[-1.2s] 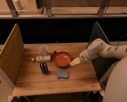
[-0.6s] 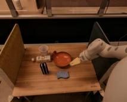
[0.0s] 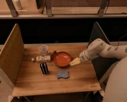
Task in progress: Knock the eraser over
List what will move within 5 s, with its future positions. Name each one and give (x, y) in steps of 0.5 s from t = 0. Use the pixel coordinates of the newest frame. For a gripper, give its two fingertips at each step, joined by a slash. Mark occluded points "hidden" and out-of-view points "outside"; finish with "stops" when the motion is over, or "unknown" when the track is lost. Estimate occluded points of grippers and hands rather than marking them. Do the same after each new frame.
black eraser with white stripes: (44, 68) (44, 68) (44, 68) (44, 68) (44, 68) (44, 68) (44, 68) (44, 68) (44, 68) (43, 68) (41, 68)
robot's right gripper: (80, 60)/(71, 66) (80, 60)/(71, 66) (79, 60)/(72, 66) (73, 64)/(71, 66) (65, 68)/(64, 69) (61, 70)/(61, 71) (61, 73)/(60, 73) (54, 75)/(54, 75) (47, 77)/(47, 78) (43, 68)/(43, 68) (52, 58)/(52, 58)

